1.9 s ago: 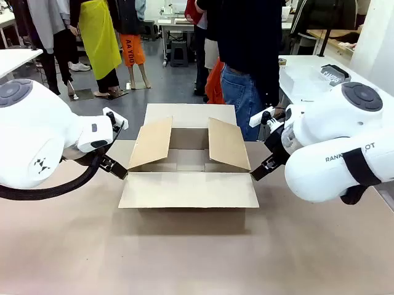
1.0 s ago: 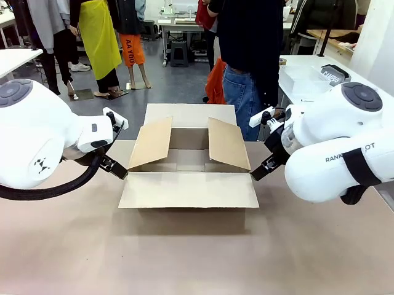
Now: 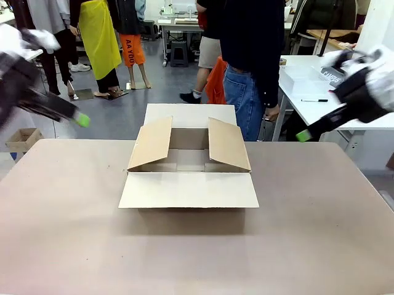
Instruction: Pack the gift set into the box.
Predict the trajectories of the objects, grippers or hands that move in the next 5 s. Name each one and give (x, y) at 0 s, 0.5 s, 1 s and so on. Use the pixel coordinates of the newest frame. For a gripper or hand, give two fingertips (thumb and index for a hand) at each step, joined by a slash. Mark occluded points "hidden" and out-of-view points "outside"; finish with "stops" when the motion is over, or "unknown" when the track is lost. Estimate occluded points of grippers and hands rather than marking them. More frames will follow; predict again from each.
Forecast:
hand on the left: (265, 117)/(270, 120) (264, 117)/(268, 121) (262, 117)/(267, 121) (260, 118)/(265, 121) (260, 119)/(264, 122) (259, 120)/(263, 123) (258, 120)/(263, 123) (259, 119)/(264, 122) (257, 120)/(262, 124) stops
hand on the right: outside outside outside (332, 61)/(342, 57) outside outside (312, 53)/(319, 50) (297, 66)/(303, 65) outside outside outside
robot's left gripper: (82, 121)/(59, 117) outside outside (5, 118)/(3, 134) (136, 113)/(112, 115) (148, 114)/(123, 115) (164, 116)/(137, 116) (173, 129)/(146, 123) (183, 135)/(157, 126) (176, 142)/(150, 134) (165, 133)/(138, 124)
robot's right gripper: (322, 129)/(301, 137) outside outside (371, 150)/(364, 138) (249, 144)/(229, 154) (251, 134)/(228, 142) (252, 135)/(231, 139) (248, 136)/(227, 142) stops

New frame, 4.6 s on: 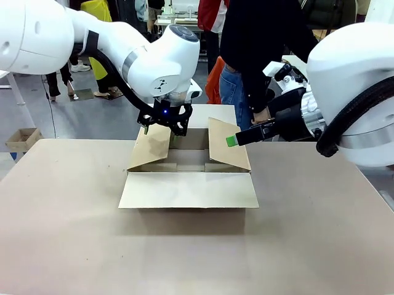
hand on the left: (252, 122)/(257, 125) (256, 120)/(261, 124) (261, 119)/(265, 123) (258, 120)/(263, 123) (251, 121)/(256, 126) outside (259, 122)/(264, 126) (263, 119)/(268, 122) (259, 119)/(264, 122) (253, 120)/(258, 124) (251, 123)/(257, 126)
hand on the right: outside outside (300, 73)/(306, 75) (310, 57)/(317, 58) outside outside outside outside outside (327, 100)/(334, 98) outside
robot's left gripper: (174, 142)/(148, 133) (163, 131)/(136, 122) (143, 119)/(115, 112) (125, 121)/(96, 122) (111, 131)/(86, 141) stops
robot's right gripper: (249, 136)/(227, 142) (249, 136)/(227, 142) (249, 136)/(227, 142) (249, 136)/(228, 142) (249, 136)/(228, 142) (225, 131)/(199, 143) (228, 111)/(198, 124) (224, 122)/(194, 133) (224, 132)/(197, 146) (226, 136)/(201, 148) (241, 129)/(214, 140)

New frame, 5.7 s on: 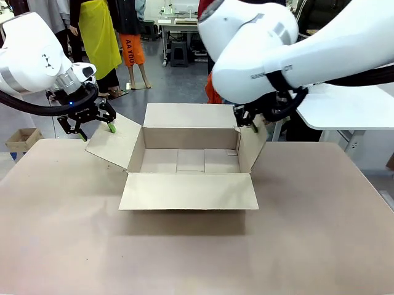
white plastic basket: (305, 79) hidden hidden hidden hidden (257, 88) (244, 85) (222, 102) (199, 133) (190, 147) (190, 151)
gray zippered pouch: hidden hidden hidden hidden hidden hidden (236, 76) (223, 94) (202, 125) (193, 140) (193, 145)
white marker with black cap: hidden hidden hidden hidden hidden hidden hidden hidden (156, 149) (156, 152) (155, 157)
hand on the left: outside outside outside outside (241, 80)/(239, 90) (235, 80)/(234, 92) (215, 73)/(214, 86) (191, 86)/(184, 99) (169, 115)/(154, 126) outside outside
robot's right gripper: (287, 120)/(257, 130) (300, 139)/(270, 145) (298, 134)/(268, 140) stops

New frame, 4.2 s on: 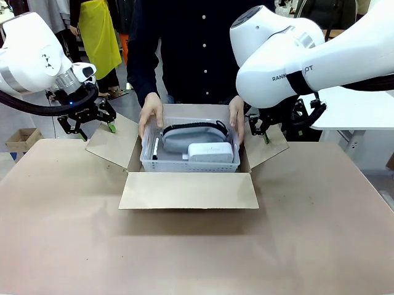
white plastic basket: (190, 145) (190, 149) (189, 153) (189, 157) stops
gray zippered pouch: (193, 137) (193, 142) (192, 146) (192, 151) stops
white digital clock: (210, 154) (210, 157) (209, 161) (209, 164) stops
white marker with black cap: (156, 149) (156, 154) (155, 159) (155, 165) (155, 165) (155, 165) (155, 165) (155, 165) hidden hidden hidden
hand on the left: (161, 126)/(142, 138) outside outside outside outside outside outside (131, 115)/(124, 118) (147, 126)/(147, 135) (147, 122)/(151, 138) (123, 153)/(129, 175)
hand on the right: (233, 125)/(240, 143) (234, 125)/(240, 139) (236, 125)/(240, 135) (238, 124)/(240, 132) outside (237, 131)/(243, 138) outside (259, 115)/(256, 124) (235, 123)/(229, 134) (237, 115)/(227, 130) (230, 127)/(244, 141)
robot's left gripper: (112, 131)/(85, 139) (112, 131)/(85, 139) (114, 128)/(89, 138) (116, 122)/(93, 134) (116, 122)/(93, 134) (118, 120)/(96, 133) (66, 95)/(64, 118) (17, 100)/(30, 127) (29, 97)/(39, 123) stops
robot's right gripper: (299, 134)/(268, 140) (299, 134)/(268, 140) (294, 136)/(263, 142) (298, 128)/(272, 118) (311, 140)/(298, 116) (303, 137)/(292, 111) (300, 136)/(290, 111) (311, 129)/(306, 101) (316, 129)/(315, 99) stops

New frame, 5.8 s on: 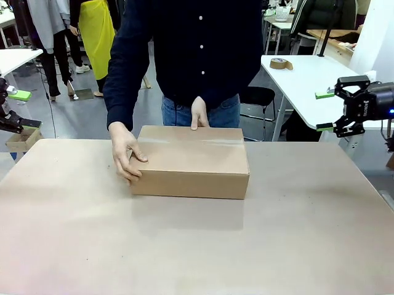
brown cardboard box: (188, 162) (197, 176) (195, 177) stops
hand on the left: (147, 160)/(141, 175) (162, 134)/(146, 141) (165, 134)/(150, 143) (167, 133)/(153, 146) (167, 133)/(153, 147) (167, 133)/(153, 147) (167, 134)/(153, 147) (167, 134)/(153, 147) (167, 134)/(152, 146) (167, 133)/(152, 143) (175, 130)/(165, 138)
hand on the right: (194, 129)/(206, 135) (222, 154)/(238, 165) (220, 144)/(235, 156) (219, 135)/(233, 149) (220, 133)/(233, 147) (220, 133)/(233, 147) (220, 133)/(233, 147) (220, 133)/(233, 147) (220, 133)/(233, 145) (220, 133)/(233, 142) (224, 131)/(233, 138)
robot's left gripper: (28, 99)/(38, 124) (28, 99)/(38, 124) (28, 99)/(38, 124) (57, 97)/(70, 112) (111, 120)/(125, 110) (104, 124)/(121, 114) (161, 138)/(157, 118) (183, 155)/(179, 133) (176, 164)/(175, 145) (168, 164)/(168, 146) (169, 163)/(168, 145)
robot's right gripper: (316, 127)/(314, 97) (316, 127)/(314, 97) (316, 127)/(314, 97) (271, 122)/(269, 97) (225, 125)/(228, 129) (230, 122)/(231, 132) (204, 152)/(217, 168) (200, 148)/(208, 162) (207, 149)/(210, 164) (211, 148)/(213, 163) (210, 147)/(213, 162)

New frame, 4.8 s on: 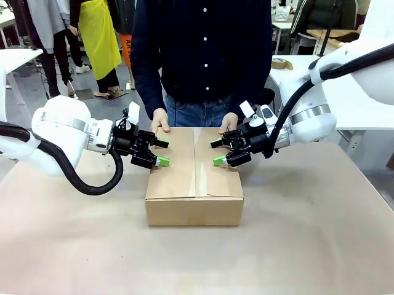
brown packing tape roll: (280, 63) (280, 63) (280, 63) (281, 64) (277, 67) (229, 82) (211, 84) (207, 97) (199, 105) (197, 107) (196, 108)
hand on the left: (167, 131)/(153, 140) (188, 128)/(182, 135) outside (242, 110)/(248, 113) (265, 74)/(261, 82) (217, 78)/(215, 85) (199, 64)/(197, 68) (201, 140)/(196, 147) (197, 208)/(192, 215) (205, 211)/(196, 222) (219, 204)/(205, 218)
hand on the right: (221, 132)/(232, 140) (230, 128)/(235, 135) (259, 83)/(266, 87) (270, 63)/(279, 61) (269, 63)/(278, 66) (229, 72)/(239, 82) (209, 68)/(220, 84) (205, 84)/(215, 95) (196, 99)/(205, 108) (195, 103)/(204, 111) (195, 103)/(204, 111)

